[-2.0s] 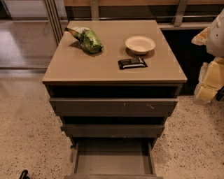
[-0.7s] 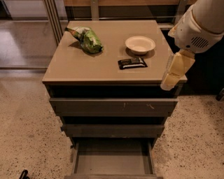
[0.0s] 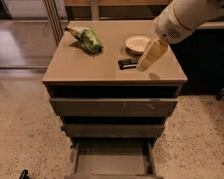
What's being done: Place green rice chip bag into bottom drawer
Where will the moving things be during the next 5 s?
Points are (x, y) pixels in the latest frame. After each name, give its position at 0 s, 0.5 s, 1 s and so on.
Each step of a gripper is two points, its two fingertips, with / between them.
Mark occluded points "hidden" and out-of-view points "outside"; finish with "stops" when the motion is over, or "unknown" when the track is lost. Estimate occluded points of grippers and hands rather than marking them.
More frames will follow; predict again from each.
robot gripper with yellow fingers: (140, 69)/(154, 22) (124, 53)/(137, 16) (111, 42)/(120, 18) (110, 43)/(121, 19) (109, 49)/(120, 26) (98, 48)/(109, 27) (89, 47)/(100, 27) (84, 47)/(94, 27) (79, 48)/(88, 29) (78, 46)/(85, 32) (79, 44)/(83, 35)

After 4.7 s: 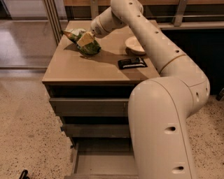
green rice chip bag: (84, 42) (82, 41) (83, 39) (85, 36) (86, 36) (88, 40) (90, 49) (97, 64) (109, 82) (118, 100) (123, 116)
robot gripper with yellow fingers: (78, 45)/(83, 34) (80, 43)/(83, 36) (82, 41)/(85, 35) (85, 37)/(88, 32) (88, 37)/(90, 31) (90, 41)/(94, 34) (93, 51)/(97, 44) (101, 66)/(105, 59) (111, 86)/(117, 79) (119, 104)/(126, 98) (123, 121)/(130, 116)

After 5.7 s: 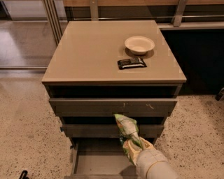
green rice chip bag: (129, 138) (132, 149) (132, 154) (130, 157) (130, 158) (130, 155) (130, 153) (127, 151) (121, 152) (120, 157) (119, 158)
robot gripper with yellow fingers: (129, 143)/(136, 138) (130, 154)/(137, 150) (130, 159)/(137, 155) (129, 161)/(135, 157) (128, 163)/(134, 159) (128, 159)/(134, 156) (128, 156)/(133, 152) (126, 154)/(130, 150) (120, 154)/(124, 150) (119, 157)/(122, 153) (119, 158)/(122, 154)

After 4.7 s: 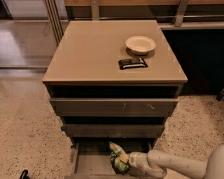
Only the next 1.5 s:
green rice chip bag: (119, 158) (119, 159) (118, 160) (116, 162)
robot gripper with yellow fingers: (119, 158)/(122, 153) (119, 158)/(122, 154) (118, 158)/(120, 157) (117, 158)/(119, 162)

